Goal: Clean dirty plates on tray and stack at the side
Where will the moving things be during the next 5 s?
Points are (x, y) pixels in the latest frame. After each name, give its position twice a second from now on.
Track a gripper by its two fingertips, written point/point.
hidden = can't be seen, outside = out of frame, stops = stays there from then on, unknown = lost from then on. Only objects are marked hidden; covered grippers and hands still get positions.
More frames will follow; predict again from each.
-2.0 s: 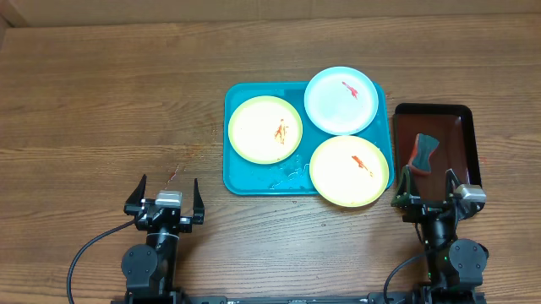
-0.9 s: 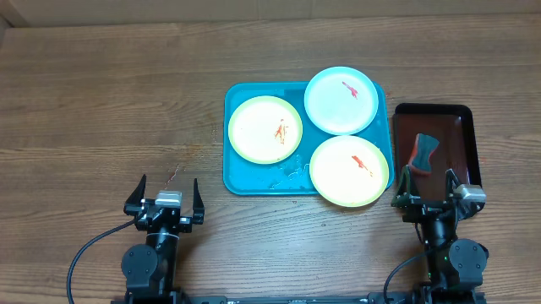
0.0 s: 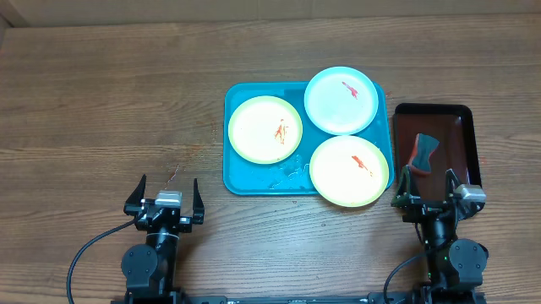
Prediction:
robot's left gripper: (146, 177)/(193, 180) (146, 177)/(193, 180) (151, 174)/(198, 178) (151, 125)/(199, 132) (181, 100)/(222, 104) (209, 124)/(236, 121) (221, 142)/(239, 137) (226, 134)/(241, 130) (229, 140)/(241, 136) (227, 145)/(238, 141) (232, 143)/(238, 141)
robot's right gripper: (397, 172)/(441, 171) (396, 172)/(441, 171) (393, 177)/(437, 173) (408, 156)/(458, 153) (409, 130)/(455, 137) (427, 133)/(456, 149) (431, 136)/(459, 150) stops

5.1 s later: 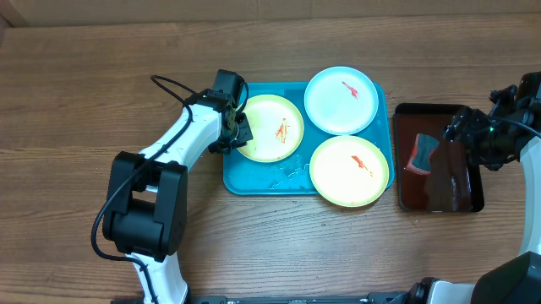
red and green sponge: (423, 154) (423, 154) (423, 154) (423, 154) (423, 154) (423, 155) (419, 140) (367, 113) (303, 118) (294, 136) (284, 135)
robot's right gripper: (434, 136)/(463, 150) (435, 139)/(460, 152) (423, 143)/(442, 153) (417, 151)/(434, 157) (414, 154)/(428, 158) (419, 162)/(419, 162) (427, 143)/(427, 143) (356, 115)/(356, 115) (298, 131)/(298, 131) (291, 146)/(291, 146) (275, 138)/(275, 138)

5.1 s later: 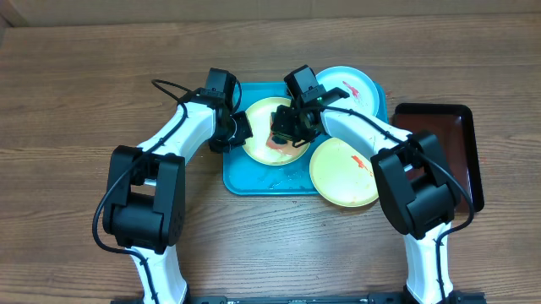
red and green sponge: (281, 134) (277, 137) (272, 136) (275, 124) (280, 129) (269, 135) (290, 141) (287, 126) (287, 143) (288, 133) (306, 106)
robot's right gripper: (279, 138)/(279, 138) (298, 139)/(298, 139) (263, 144)/(263, 144) (275, 129)/(275, 129) (289, 143)/(290, 143) (263, 146)/(263, 146) (294, 151)/(294, 151) (286, 129)/(286, 129) (281, 161)/(281, 161) (293, 136)/(293, 136) (289, 128)/(289, 128)

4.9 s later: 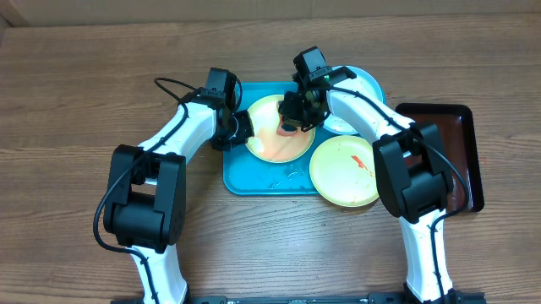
yellow plate: (280, 128) (272, 124) (262, 112) (248, 92) (240, 80) (237, 76) (234, 71) (244, 85) (252, 114) (207, 109) (191, 119)
red and green sponge: (289, 119) (354, 70) (396, 52) (417, 61) (427, 66) stops
robot's left gripper: (246, 139)/(246, 139) (244, 131)/(244, 131) (217, 110)/(217, 110) (220, 98)/(220, 98) (208, 84)/(208, 84) (212, 75)/(213, 75) (212, 74)/(212, 74) (217, 76)/(217, 76) (225, 112)/(225, 112) (166, 120)/(167, 120) (134, 134)/(135, 134)
robot's right gripper: (286, 127)/(286, 127) (330, 79)/(330, 79) (421, 66)/(421, 66) (424, 72)/(424, 72) (424, 74)/(424, 75) stops

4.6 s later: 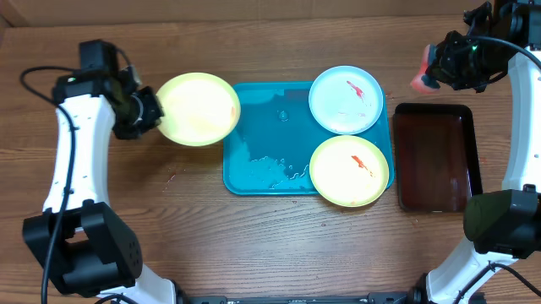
yellow plate: (198, 109) (190, 122) (181, 135) (177, 141) stops
robot's left gripper: (158, 122)/(158, 122) (136, 141)/(136, 141) (147, 157)/(147, 156) (142, 163)/(150, 157) (140, 162)/(156, 151) (146, 121)/(169, 112) (218, 80)/(247, 78) (281, 84)/(305, 84) (305, 112)/(316, 109) (309, 112)/(315, 111) (313, 112)/(313, 112)

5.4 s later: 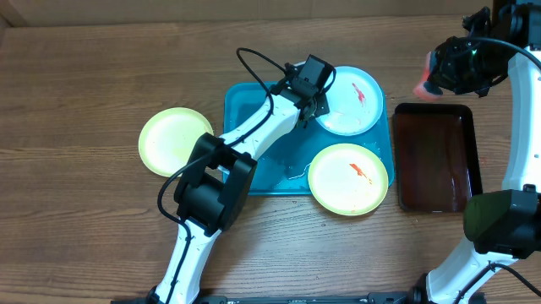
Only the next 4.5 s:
light blue plate: (347, 101) (311, 107) (280, 119) (271, 124) (273, 124) (276, 122) (280, 118) (282, 117) stops
red and green sponge: (429, 76) (429, 77) (429, 77) (421, 76) (416, 75) (389, 76) (344, 82) (310, 92) (303, 100) (305, 113)
robot's left gripper: (310, 104)/(310, 104) (276, 102)/(276, 102) (238, 117)/(238, 117) (234, 127)/(250, 128) (235, 135)/(249, 133) (243, 126)/(244, 126) (245, 124)/(246, 124) (249, 122)/(249, 122) stops
robot's right gripper: (426, 85)/(426, 85) (426, 85)/(426, 85) (425, 86)/(426, 86) (415, 85)/(415, 85) (413, 84)/(413, 84) (404, 76)/(404, 76) (334, 100)/(334, 100) (305, 98)/(305, 98) (301, 109)/(301, 109) (303, 125)/(303, 125)

